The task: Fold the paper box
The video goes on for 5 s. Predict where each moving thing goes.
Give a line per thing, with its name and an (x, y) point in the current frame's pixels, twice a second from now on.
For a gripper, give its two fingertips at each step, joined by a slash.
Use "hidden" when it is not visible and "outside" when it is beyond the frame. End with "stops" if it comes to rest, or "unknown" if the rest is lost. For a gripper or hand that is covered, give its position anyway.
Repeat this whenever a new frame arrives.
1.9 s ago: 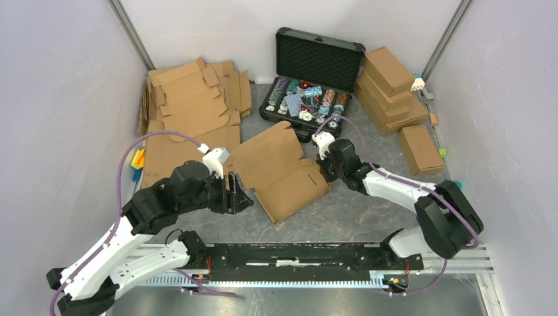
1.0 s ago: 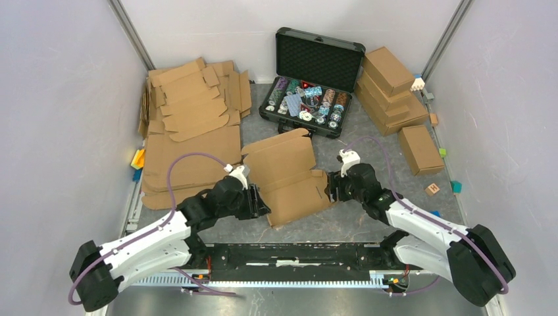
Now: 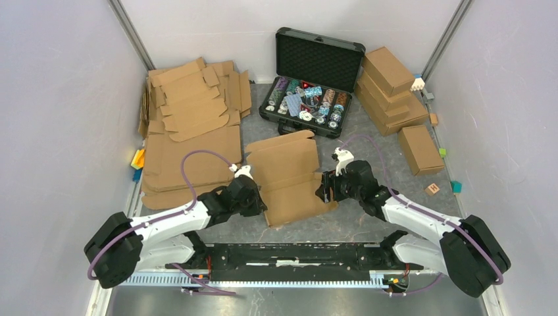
brown cardboard box with hinged lid: (289, 179) (295, 183) (300, 187) (302, 188) (302, 179) stops
robot's left gripper: (264, 207)/(265, 207) (265, 206)/(265, 206) (260, 207)/(268, 207) (267, 203)/(267, 203) (265, 195)/(265, 195) (267, 185)/(267, 185) stops
robot's right gripper: (316, 192)/(330, 187) (328, 185)/(342, 181) (335, 185)/(350, 181) (333, 193)/(346, 189) (328, 196)/(340, 191) (329, 191)/(346, 186) (335, 193)/(339, 192) (335, 189)/(335, 189) (325, 188)/(332, 187) (318, 192)/(328, 190) (320, 195)/(327, 194)

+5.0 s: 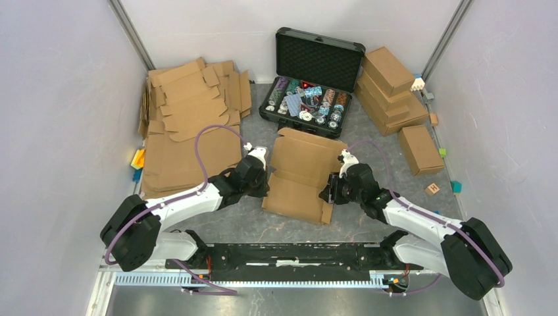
robot's right gripper: (320, 195)/(327, 194) (323, 186)/(338, 182) (341, 202)/(355, 201) (328, 204)/(340, 203) (320, 205)/(332, 203) (336, 200)/(336, 200) (333, 199)/(333, 199) (325, 197)/(327, 197) (317, 194)/(323, 192) (333, 185)/(344, 183) (339, 185)/(351, 185)

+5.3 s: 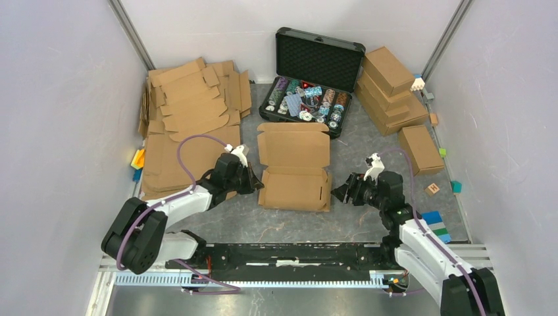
robot's right gripper: (331, 191)/(343, 190) (324, 191)/(331, 190) (322, 192)/(328, 191) (321, 191)/(328, 190) (317, 195)/(325, 193) (315, 192)/(324, 191) (316, 192)/(322, 191) (316, 196)/(322, 196) (318, 194)/(323, 193) (324, 189)/(325, 189) (328, 183)/(329, 183)

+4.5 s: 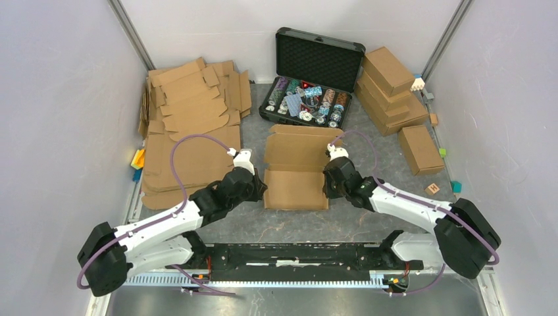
robot's left gripper: (266, 186)/(266, 186) (268, 184)/(268, 184) (267, 188)/(267, 188) (266, 195)/(272, 195) (268, 189)/(276, 189) (266, 190)/(272, 190) (272, 187)/(272, 187) (266, 186)/(274, 186) (249, 171)/(267, 169) (262, 155)/(275, 154) (269, 153)/(273, 152)
robot's right gripper: (325, 188)/(326, 188) (328, 182)/(329, 182) (325, 182)/(332, 182) (327, 186)/(337, 185) (328, 186)/(340, 184) (329, 188)/(338, 186) (329, 184)/(330, 184) (324, 183)/(335, 180) (324, 167)/(347, 163) (324, 148)/(344, 144) (325, 147)/(340, 144)

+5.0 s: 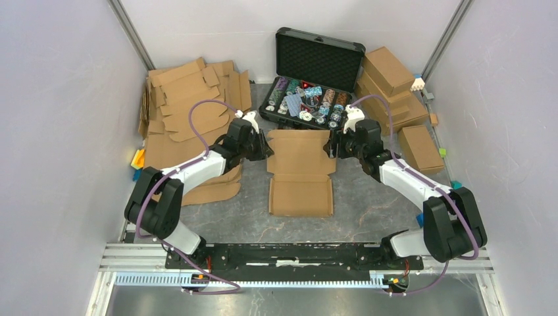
brown cardboard box with hinged lid: (301, 173) (303, 174) (303, 174) (304, 173) (306, 167) (311, 171) (315, 177) (317, 180) (317, 182) stops
robot's left gripper: (270, 153)/(273, 152) (273, 153)/(273, 153) (274, 154)/(275, 154) (272, 152)/(272, 152) (276, 148)/(276, 148) (282, 139)/(282, 139) (286, 158)/(286, 158) (288, 162)/(288, 162) (287, 165)/(290, 166) (285, 168)/(287, 168) (283, 167)/(293, 169)
robot's right gripper: (325, 146)/(338, 144) (325, 146)/(330, 145) (332, 146)/(332, 146) (336, 146)/(336, 146) (337, 143)/(337, 143) (341, 140)/(341, 140) (343, 155)/(343, 155) (344, 158)/(344, 158) (344, 162)/(344, 162) (340, 162)/(346, 162) (328, 177)/(351, 171)

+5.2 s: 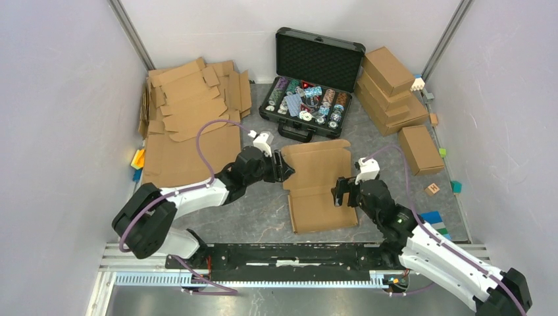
brown cardboard box with hinged lid: (320, 186) (319, 184) (313, 173) (307, 168) (309, 171) (312, 172) (316, 170) (320, 172) (324, 173) (326, 172) (321, 162)
robot's left gripper: (284, 169)/(294, 170) (296, 173)/(301, 174) (287, 161)/(287, 161) (280, 161)/(280, 161) (281, 168)/(286, 170) (289, 172)/(290, 173) (295, 174)/(295, 175) (299, 178)/(299, 178) (303, 180)/(303, 180) (299, 182)/(306, 187) (293, 184)/(297, 187)
robot's right gripper: (332, 189)/(355, 184) (323, 212)/(340, 205) (320, 213)/(338, 205) (328, 199)/(346, 204) (324, 199)/(337, 204) (324, 200)/(336, 204) (327, 200)/(338, 204) (329, 198)/(340, 202) (330, 197)/(342, 200) (326, 196)/(340, 197) (329, 184)/(352, 181)

